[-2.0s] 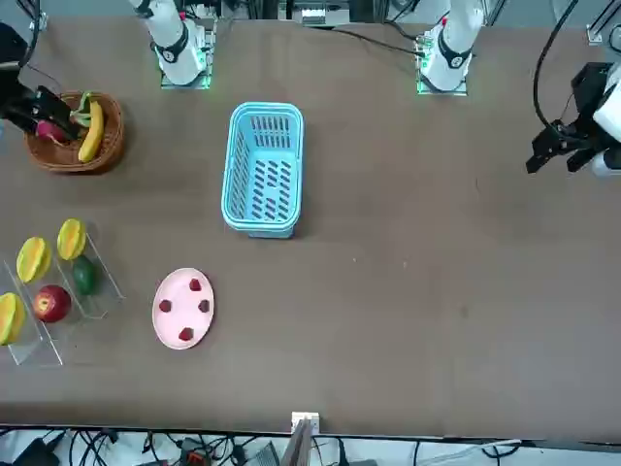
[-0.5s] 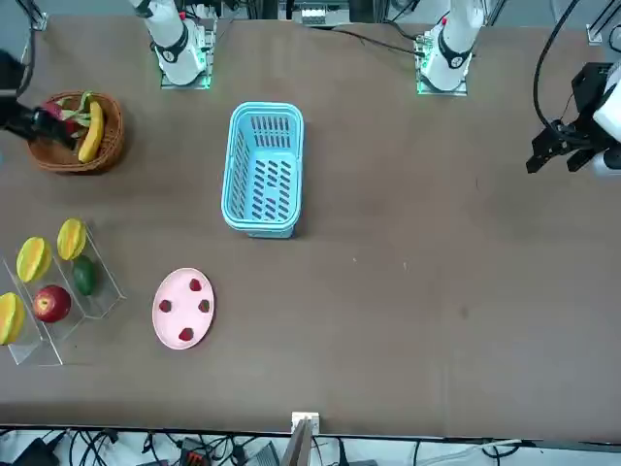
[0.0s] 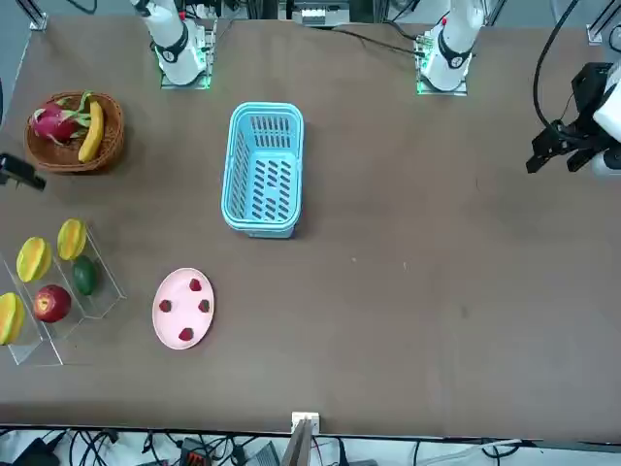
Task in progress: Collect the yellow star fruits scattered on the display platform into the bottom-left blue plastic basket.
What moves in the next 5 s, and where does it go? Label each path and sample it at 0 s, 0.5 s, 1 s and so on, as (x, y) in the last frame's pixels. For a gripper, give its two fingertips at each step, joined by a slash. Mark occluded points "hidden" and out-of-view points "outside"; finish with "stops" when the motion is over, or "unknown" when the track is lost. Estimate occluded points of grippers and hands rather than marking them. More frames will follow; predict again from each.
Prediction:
left gripper: (44, 186)/(41, 181) (39, 239)/(36, 225) (19, 269)/(17, 255) (9, 283)/(8, 270) (3, 296)/(2, 283) (6, 303)/(5, 291) (9, 309)/(8, 297) (14, 316)/(13, 307) (10, 317)/(10, 313) (4, 317)/(6, 317) (7, 308)/(9, 308)

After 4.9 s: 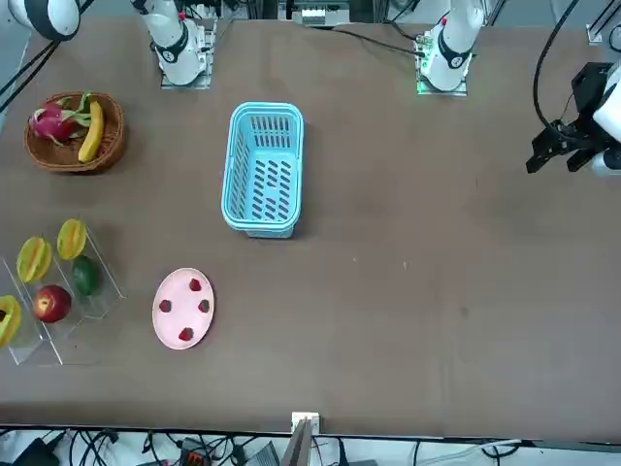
yellow star fruit: (5, 321) (15, 290) (56, 241) (144, 200) (232, 159) (258, 170) (269, 174) stops
left gripper: (5, 316)/(7, 315) (15, 285)/(17, 287) (58, 239)/(57, 241) (147, 197)/(145, 200) (236, 155)/(233, 158) (251, 155)/(248, 147) (205, 167)/(200, 155) (134, 182)/(125, 169) (56, 195)/(47, 187) (24, 225)/(16, 216) (23, 244)/(15, 233)

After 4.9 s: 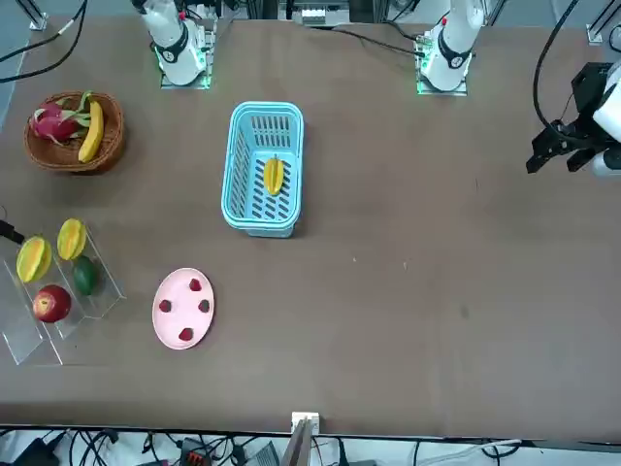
yellow star fruit: (34, 259) (34, 259) (34, 259) (34, 259) (34, 259) (34, 259) (36, 256) (44, 240) (119, 195) (197, 160) (245, 150)
left gripper: (23, 241)/(16, 230) (22, 253)/(15, 242) (29, 255)/(21, 244) (35, 257)/(28, 246) (39, 258)/(33, 249) (39, 258)/(35, 253) (38, 254)/(37, 254) (46, 238)/(45, 239) (121, 195)/(118, 195) (202, 160)/(197, 159) (249, 143)/(251, 139)

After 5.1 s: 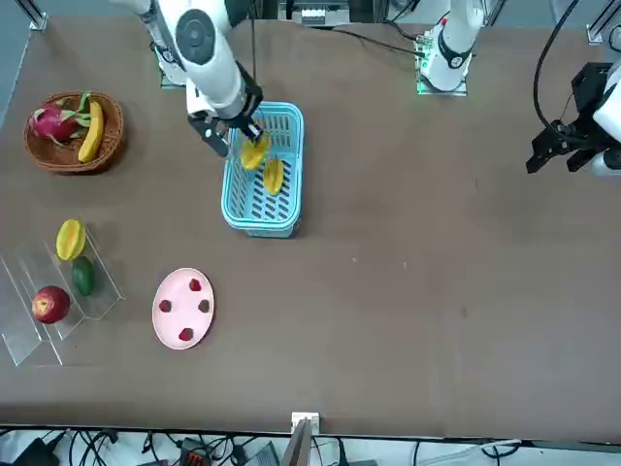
yellow star fruit: (254, 149) (262, 168) stops
left gripper: (258, 140)/(262, 134) (255, 151)/(252, 141) (168, 194)/(160, 182) (101, 214)/(91, 205) (58, 210)/(54, 200) (69, 223)/(65, 212) (73, 227)/(69, 216) (77, 232)/(73, 222) (76, 236)/(72, 226) (75, 238)/(71, 228) (73, 240)/(70, 232)

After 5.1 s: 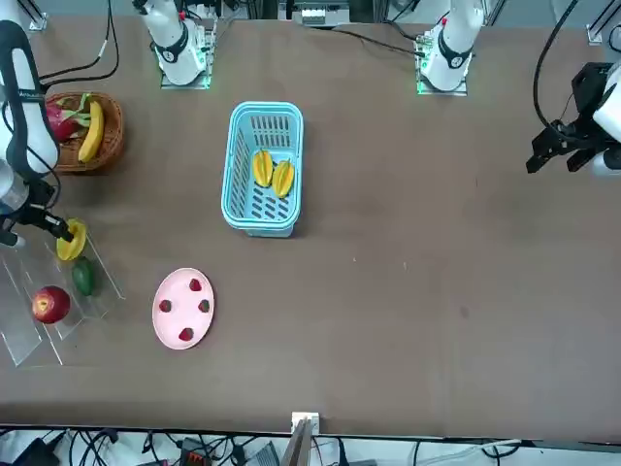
yellow star fruit: (71, 239) (72, 230) (85, 190) (104, 181) (123, 172) (141, 163) (160, 155) (179, 146) (212, 146) (253, 155) (263, 204)
left gripper: (72, 240)/(70, 233) (73, 229)/(71, 229) (85, 191)/(82, 189) (105, 183)/(103, 180) (124, 174)/(123, 170) (143, 166)/(144, 161) (162, 157)/(164, 151) (181, 149)/(184, 142) (217, 146)/(219, 139) (261, 152)/(267, 144) (265, 149)/(269, 138)

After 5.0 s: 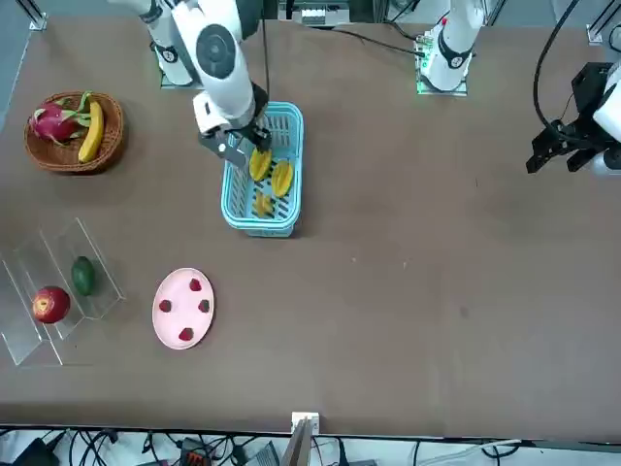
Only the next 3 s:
left gripper: (265, 149)/(269, 138) (203, 141)/(204, 127) (124, 128)/(119, 112) (88, 115)/(80, 94) (85, 128)/(79, 106) (91, 142)/(87, 120) (88, 133)/(86, 111)

